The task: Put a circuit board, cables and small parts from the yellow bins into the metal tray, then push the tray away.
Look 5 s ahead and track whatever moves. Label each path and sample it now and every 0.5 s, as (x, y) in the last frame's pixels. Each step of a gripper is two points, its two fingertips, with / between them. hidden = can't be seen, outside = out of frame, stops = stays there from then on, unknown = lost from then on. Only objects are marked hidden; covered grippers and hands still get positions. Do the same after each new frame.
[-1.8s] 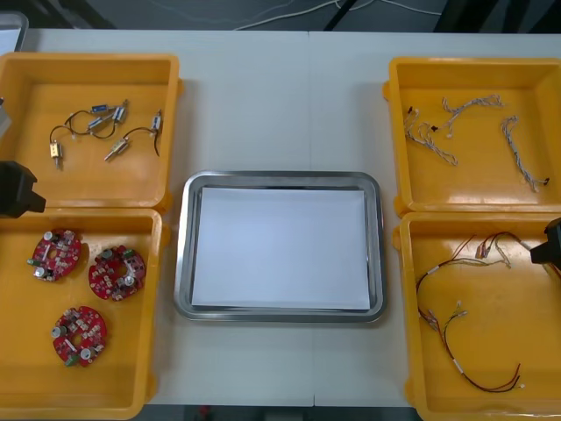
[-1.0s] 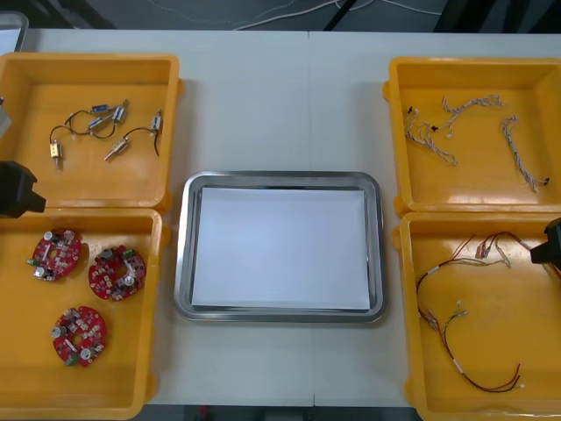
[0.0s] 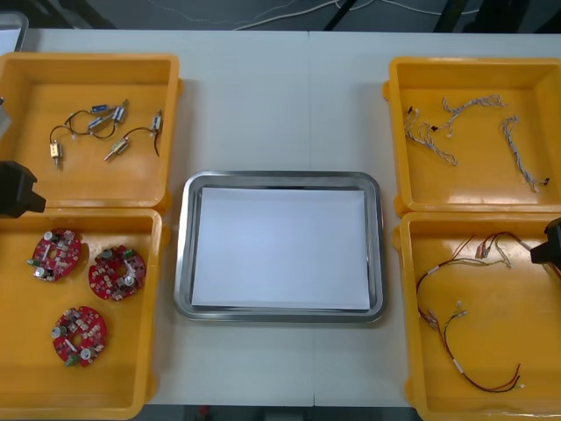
robot's left gripper: (42, 207)/(8, 207) (42, 207)/(8, 207) (42, 207)/(8, 207) (42, 207)/(8, 207) (43, 207)/(8, 207) (42, 219)/(8, 220) (17, 245)/outside (3, 275)/outside (13, 299)/outside (30, 320)/(5, 304) (39, 338)/(21, 314)
robot's right gripper: (532, 259)/outside (532, 259)/outside (532, 259)/outside (532, 259)/outside (532, 259)/outside (534, 253)/outside (509, 256)/(536, 279) (487, 270)/(509, 296) (464, 279)/(483, 306) (455, 290)/(473, 317) (448, 299)/(465, 326)

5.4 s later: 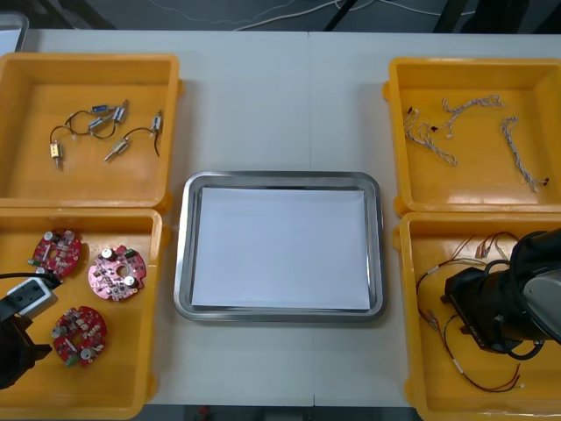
round red circuit board: (80, 336) (80, 336) (80, 336) (80, 336) (80, 336) (80, 336) (80, 336) (80, 336) (60, 317) (30, 283) (22, 245)
red, black and yellow cable: (466, 355) (466, 355) (469, 349) (484, 339) (494, 332) stops
robot's left gripper: (49, 349)/(32, 326) (63, 361)/(46, 339) (62, 374)/(45, 351) (70, 379)/(53, 355) (75, 381)/(57, 358) (81, 372)/(63, 349) (79, 367)/(63, 347) (76, 361)/(73, 357) (68, 346)/(65, 343) (21, 307)/(17, 303) (9, 272)/(5, 268)
robot's right gripper: (443, 301)/(460, 328) (452, 317)/(453, 317) (464, 307)/(464, 308) (498, 298)/(499, 298) (514, 284)/(514, 285) (500, 270)/(525, 294) (504, 272)/(538, 282) (497, 300)/(529, 298) (487, 323)/(519, 325) (480, 318)/(511, 320) (471, 322)/(501, 325)

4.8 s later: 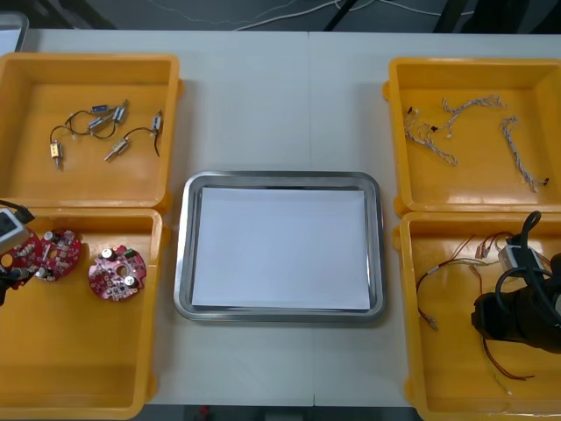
round red circuit board: (12, 258) (36, 225) (96, 230) (137, 232) (162, 239) (188, 246) hidden hidden hidden hidden hidden
red, black and yellow cable: (494, 331) (494, 331) (494, 331) (494, 330) (494, 328) (509, 322) (521, 308) (529, 288) (535, 270) (524, 264) (506, 261)
robot's left gripper: (7, 285)/(4, 281) (39, 255)/(34, 253) (102, 259)/(97, 257) (148, 261)/(142, 259) (163, 268)/(158, 267) (192, 275)/(187, 273) (224, 274)/(219, 273) (230, 288)/(225, 287) (233, 290)/(228, 288) (234, 291)/(229, 289) (239, 292)/(223, 286)
robot's right gripper: (474, 320)/(504, 323) (470, 325)/(500, 329) (464, 329)/(493, 333) (460, 326)/(488, 330) (473, 327)/(474, 327) (491, 327)/(492, 328) (535, 313)/(536, 313) (543, 292)/(544, 292) (530, 288)/(531, 288) (521, 281)/(522, 280) (505, 274)/(506, 273)

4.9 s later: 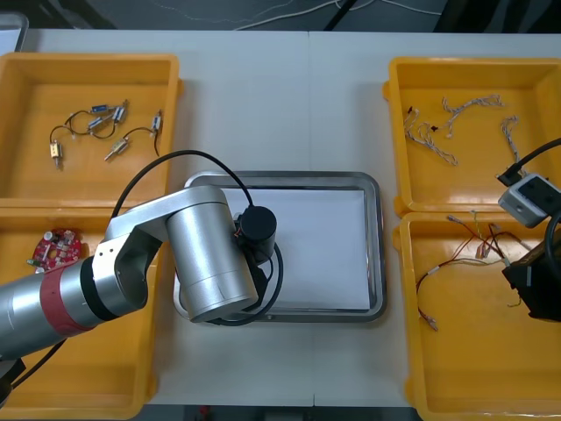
red, black and yellow cable: (510, 261) (491, 260) (473, 259) (458, 259) hidden hidden hidden (314, 274) stops
robot's left gripper: (238, 292)/(225, 288) (250, 293)/(223, 284) (218, 274)/(187, 266) (166, 205)/(134, 200) (84, 172)/(51, 171) (54, 154)/(20, 151) (52, 149)/(21, 147) (52, 146)/(22, 144) (50, 132)/(21, 135) (56, 129)/(27, 132) (69, 144)/(42, 146)
robot's right gripper: (506, 275)/(506, 275) (507, 272)/(508, 272) (493, 266)/(493, 266) (449, 263)/(449, 263) (406, 271)/(406, 270) (338, 277)/(338, 276) (316, 290)/(316, 289) (313, 287)/(313, 286) (311, 298)/(316, 269) (324, 292)/(330, 261) (345, 250)/(365, 223)

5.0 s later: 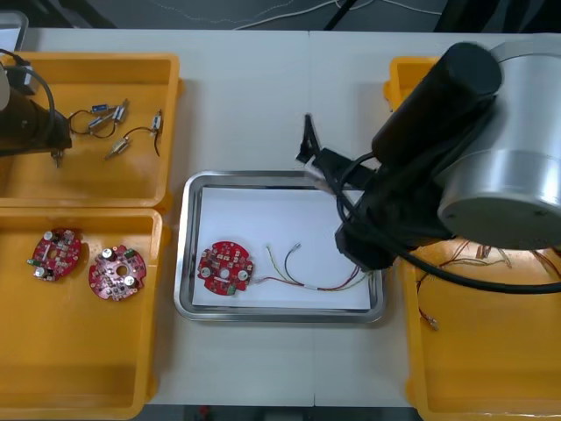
small metal solenoid with black wire: (58, 146) (58, 146) (58, 146) (58, 146) (58, 146) (58, 151) (59, 144) (72, 135) (114, 137) (150, 157) (187, 178)
robot's left gripper: (69, 144)/(42, 146) (71, 143)/(44, 146) (70, 148)/(44, 150) (68, 152)/(45, 153) (62, 152)/(51, 153) (60, 156)/(53, 156) (60, 152)/(52, 152) (71, 136)/(63, 135) (120, 142)/(111, 143) (175, 177)/(167, 176) (212, 194)/(205, 195)
robot's right gripper: (345, 250)/(365, 223) (400, 209)/(431, 198) (465, 197)/(498, 198) (515, 197)/(549, 206) (526, 197)/(559, 209) (520, 181)/(553, 194) (518, 156)/(549, 170) (510, 139)/(539, 151) (522, 141)/(551, 147) (511, 143)/(539, 148) (505, 146)/(533, 146)

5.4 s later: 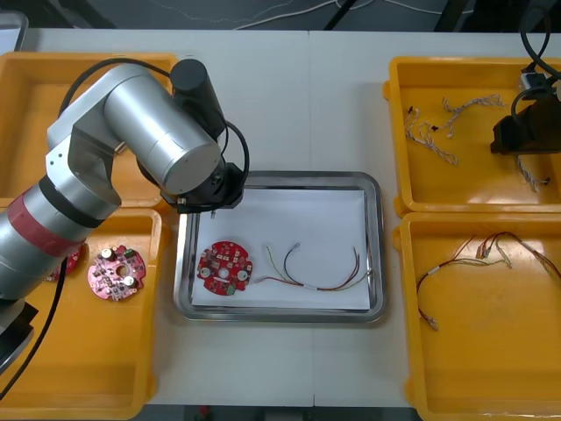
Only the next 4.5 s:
small metal solenoid with black wire: (216, 195) (213, 200) (211, 205) stops
twisted white cable: (520, 154) (518, 156) (515, 158) (507, 159) (506, 160) (523, 148) (542, 131) (558, 127) (548, 114) (482, 132)
robot's left gripper: (219, 200)/(212, 200) (217, 206)/(210, 206) (214, 211)/(207, 211) (224, 211)/(200, 212) (233, 211)/(205, 212) (220, 199)/(190, 200) (179, 169)/(147, 174) (118, 133)/(85, 135) (63, 152)/(31, 148) (48, 130)/(16, 128)
robot's right gripper: (493, 149)/(519, 149) (489, 152)/(514, 152) (484, 159)/(509, 160) (489, 158)/(495, 159) (493, 162)/(493, 162) (515, 145)/(516, 145) (533, 132)/(534, 132) outside outside (491, 137)/(491, 137)

